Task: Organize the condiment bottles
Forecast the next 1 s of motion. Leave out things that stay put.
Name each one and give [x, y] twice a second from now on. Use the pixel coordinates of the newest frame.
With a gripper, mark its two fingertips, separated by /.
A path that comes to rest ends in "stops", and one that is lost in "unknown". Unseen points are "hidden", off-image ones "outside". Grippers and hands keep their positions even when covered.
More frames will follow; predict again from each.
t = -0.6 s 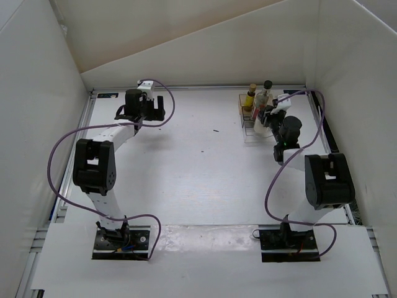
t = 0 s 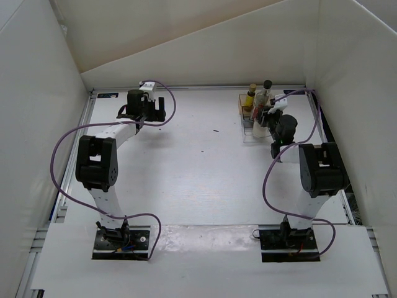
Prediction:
white condiment bottle: [260, 125] [255, 133] [254, 133]
robot's right gripper: [259, 107]/[263, 106] [254, 116]/[259, 115] [250, 116]/[265, 113]

